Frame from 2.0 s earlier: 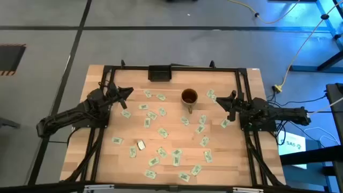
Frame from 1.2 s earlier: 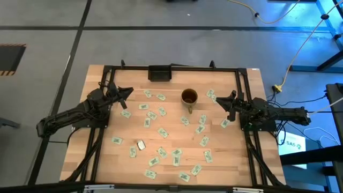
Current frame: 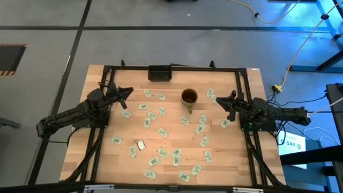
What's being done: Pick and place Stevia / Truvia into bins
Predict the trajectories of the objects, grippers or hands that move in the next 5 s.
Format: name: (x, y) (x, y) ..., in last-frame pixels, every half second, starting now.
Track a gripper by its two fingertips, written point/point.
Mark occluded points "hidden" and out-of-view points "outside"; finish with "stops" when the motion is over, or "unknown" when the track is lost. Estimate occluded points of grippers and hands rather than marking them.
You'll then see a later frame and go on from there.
green sweetener packet: (161, 97) (161, 97) (161, 97) (161, 97) (161, 97) (161, 97) (161, 97) (161, 97) (163, 98) (163, 96) (160, 81)
robot's left gripper: (133, 88)/(134, 89) (133, 88)/(134, 89) (133, 88)/(134, 89) (133, 88)/(134, 91) (135, 80)/(137, 84) (156, 92)/(156, 95) (159, 93)/(160, 96) (158, 95)/(159, 97) (159, 99)/(160, 100) (162, 97)/(162, 97) (158, 75)/(158, 75)
robot's right gripper: (216, 100)/(216, 99) (216, 100)/(217, 98) (218, 94)/(219, 93) (220, 92)/(221, 90) (222, 89)/(223, 88) stops

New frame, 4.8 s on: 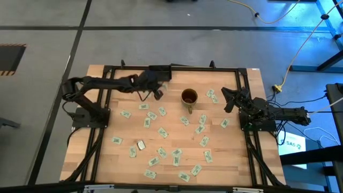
green sweetener packet: (163, 86) (156, 72) (160, 73) (160, 75) stops
robot's left gripper: (161, 84)/(161, 84) (154, 73)/(154, 73) (157, 74)/(157, 74) (158, 75)/(158, 75) (158, 70)/(159, 71) (158, 74)/(158, 75) (152, 94)/(152, 97) (153, 93)/(153, 97) (152, 93)/(152, 96) (152, 91)/(152, 94) (151, 95)/(151, 97)

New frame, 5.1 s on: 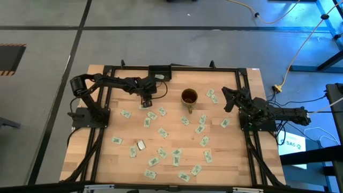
robot's left gripper: (151, 95)/(151, 97) (150, 98)/(150, 99) (151, 97)/(151, 97) (158, 86)/(158, 86) (161, 72)/(161, 72) (162, 72)/(162, 72) (161, 72)/(162, 72) (166, 73)/(167, 75) (164, 96)/(163, 99) (163, 105)/(163, 107) (162, 107)/(161, 109)

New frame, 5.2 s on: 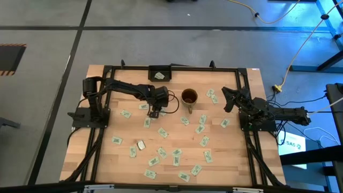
green sweetener packet: (162, 111) (162, 111) (160, 112) (156, 115) (156, 115) (156, 115) (156, 115) (158, 106) (158, 94) (159, 83) (159, 74)
robot's left gripper: (160, 108)/(160, 110) (160, 110)/(160, 110) (160, 106)/(160, 106) (159, 104)/(159, 105) (158, 110)/(158, 112) (157, 113)/(156, 114) (156, 113)/(156, 114) (158, 104)/(158, 104) (162, 73)/(162, 73) (158, 72)/(158, 72) (156, 71)/(157, 71)

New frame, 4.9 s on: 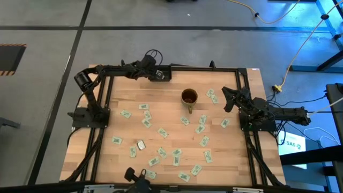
green sweetener packet: (210, 93) (210, 93) (210, 93) (210, 93) hidden (210, 93) (210, 93) (210, 93) hidden (188, 77) (181, 78)
robot's left gripper: (156, 71)/(156, 71) (156, 71)/(157, 72) (173, 71)/(174, 72) (181, 76)/(181, 77) (179, 91)/(179, 92) (179, 95)/(180, 96) (179, 94)/(180, 96) (179, 94)/(180, 96) (174, 94)/(174, 95) (171, 86)/(172, 87) (176, 86)/(178, 88)
robot's right gripper: (222, 89)/(223, 87) (221, 89)/(223, 88) (222, 89)/(223, 88) (215, 91)/(217, 91) (213, 88)/(215, 87) (212, 90)/(214, 89) (212, 94)/(214, 93) (213, 92)/(213, 92) (208, 76)/(208, 76) (190, 74)/(190, 74) (183, 76)/(183, 76)

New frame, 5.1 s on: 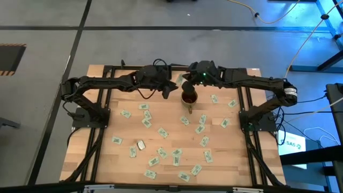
green sweetener packet: (180, 79) (180, 79) (178, 80) (178, 79) (173, 76) (166, 74) (159, 72) (159, 73) stops
robot's left gripper: (176, 85)/(178, 87) (177, 81)/(179, 83) (177, 79)/(178, 81) (177, 79)/(177, 79) (169, 74)/(169, 74) (158, 69)/(158, 69) (156, 73)/(157, 73) (156, 72)/(157, 73) (162, 73)/(163, 74) stops
robot's right gripper: (183, 76)/(183, 76) (181, 78)/(181, 78) (181, 78)/(181, 78) (180, 78)/(181, 77) (192, 83)/(195, 80) (202, 86)/(205, 84) (205, 91)/(208, 88) (210, 97)/(214, 95) (212, 102)/(215, 100) (213, 103)/(215, 102) (214, 103)/(215, 103)

